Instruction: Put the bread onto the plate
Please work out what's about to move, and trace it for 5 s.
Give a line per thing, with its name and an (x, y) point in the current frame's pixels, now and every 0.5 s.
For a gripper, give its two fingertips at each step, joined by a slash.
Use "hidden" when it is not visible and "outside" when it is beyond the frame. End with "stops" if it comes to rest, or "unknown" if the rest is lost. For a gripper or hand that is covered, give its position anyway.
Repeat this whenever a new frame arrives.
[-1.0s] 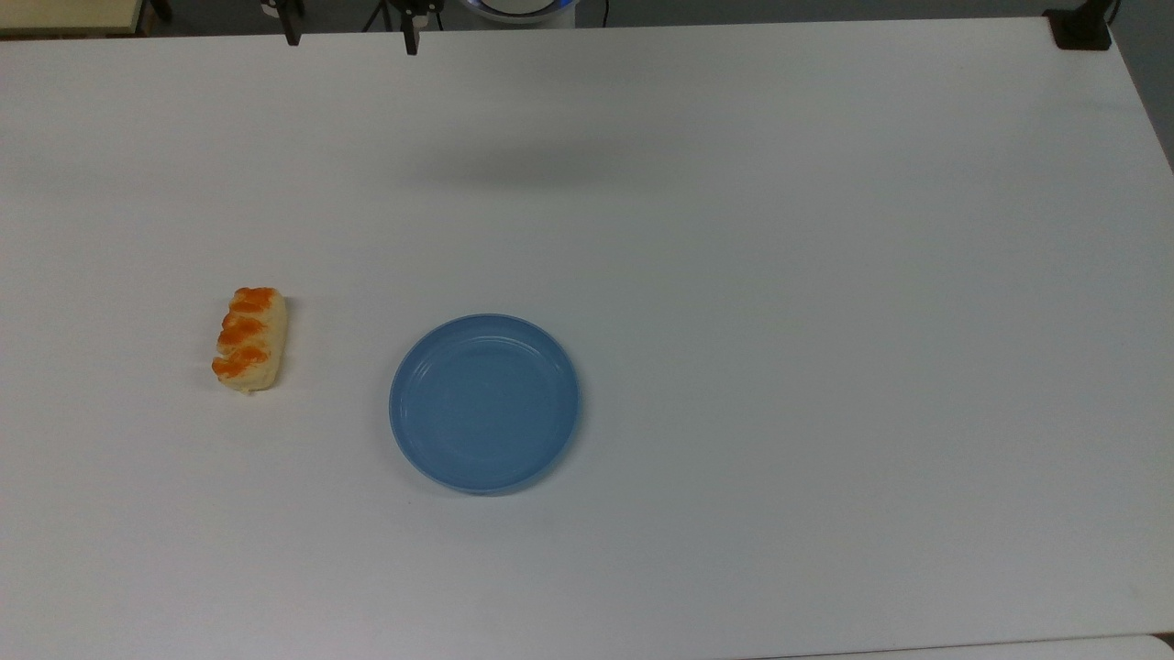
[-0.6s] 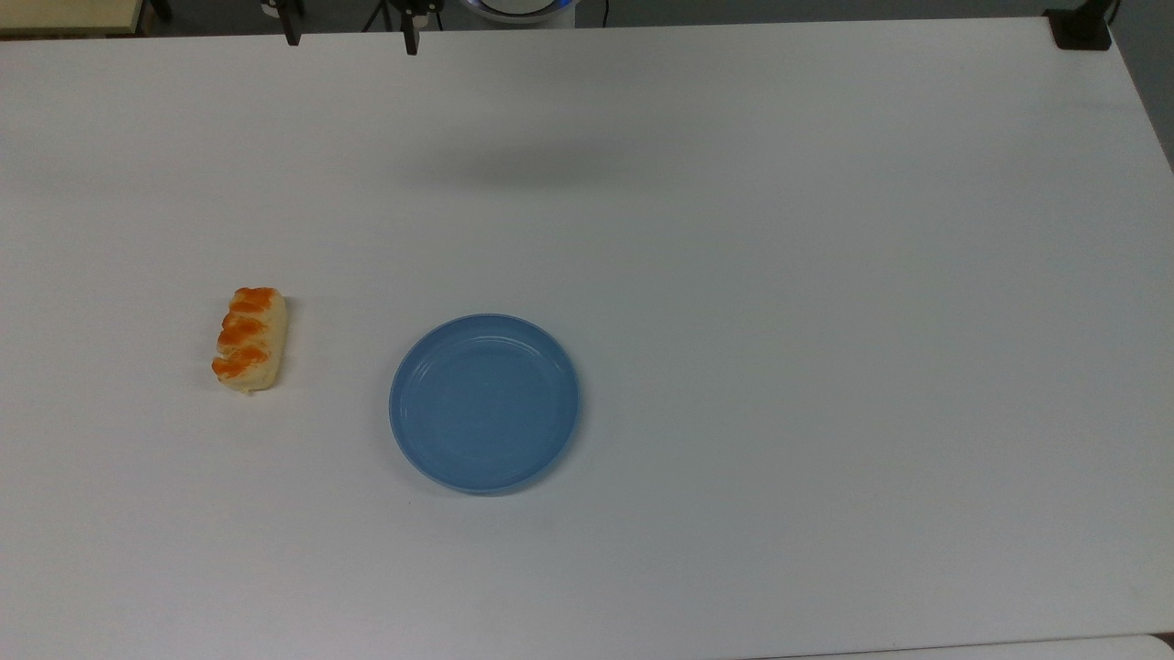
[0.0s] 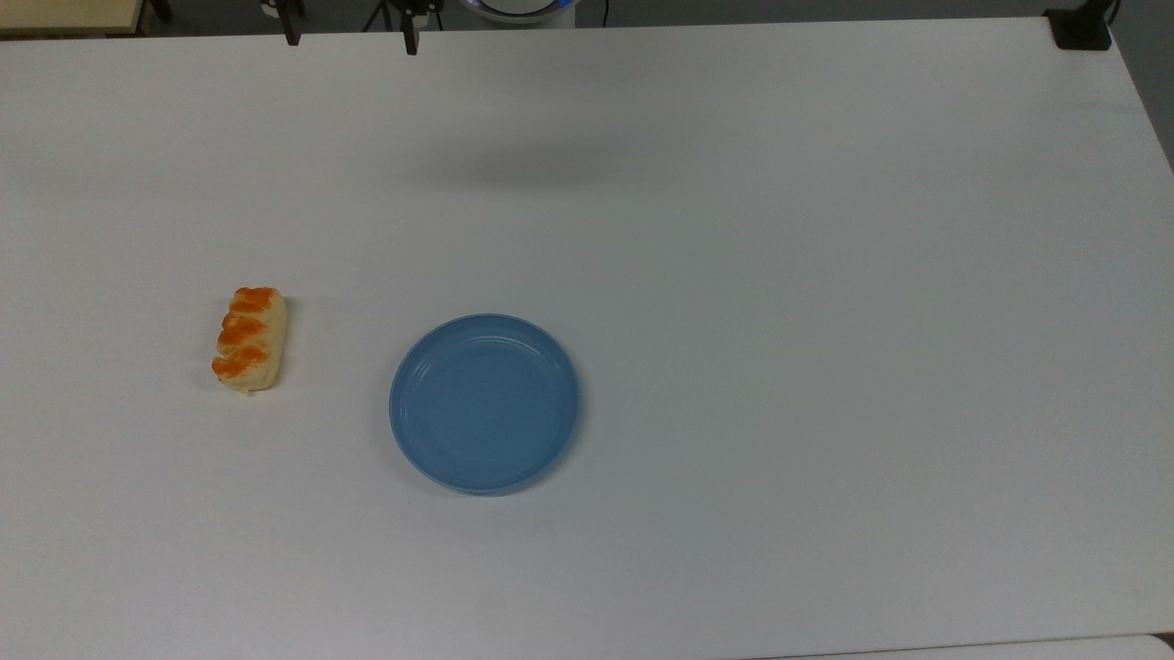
gripper: (301, 40)/(408, 48) (303, 47)/(409, 55) (304, 59)/(410, 61) (300, 59)/(406, 60) (282, 60)/(389, 62) (228, 63)/(338, 64) (195, 119)/(304, 124) (206, 232)/(302, 242) (206, 294)/(295, 307) (192, 316)/(277, 330) (203, 325)/(278, 339)

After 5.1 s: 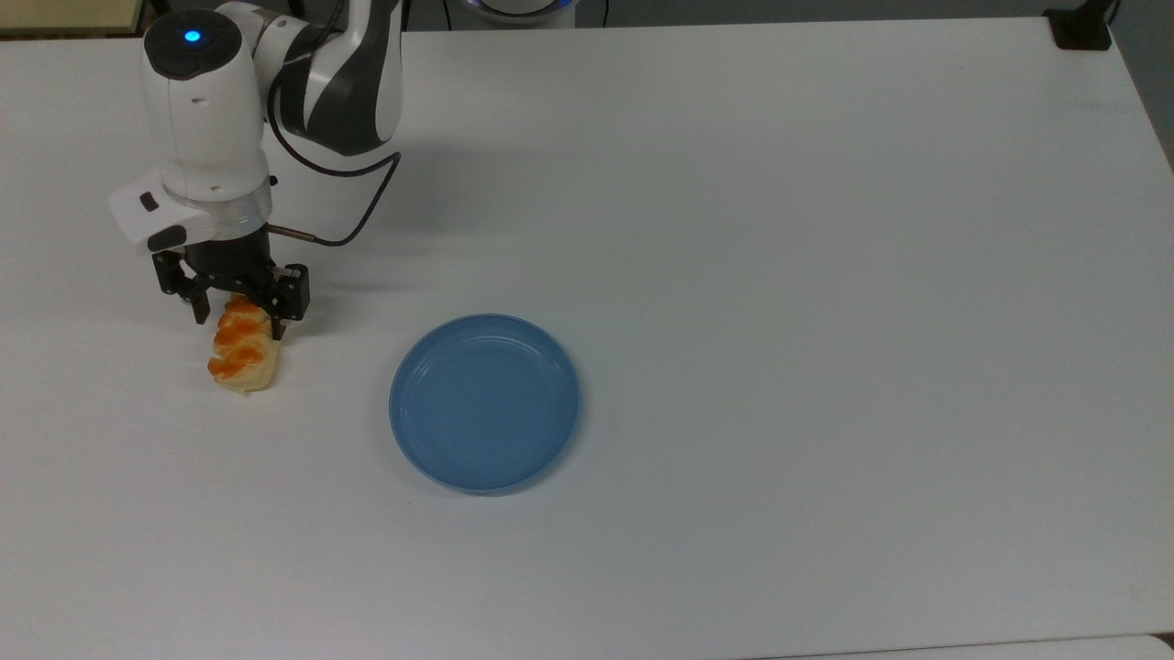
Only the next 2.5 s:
toy bread loaf: (246, 341) (271, 307) (359, 250) (465, 330) (465, 380) (473, 390)
gripper: (206, 326)/(277, 341) (252, 294)/(290, 302) (339, 226)/(383, 232) (444, 307)/(485, 317) (445, 365)/(488, 377) (419, 362)/(501, 387)

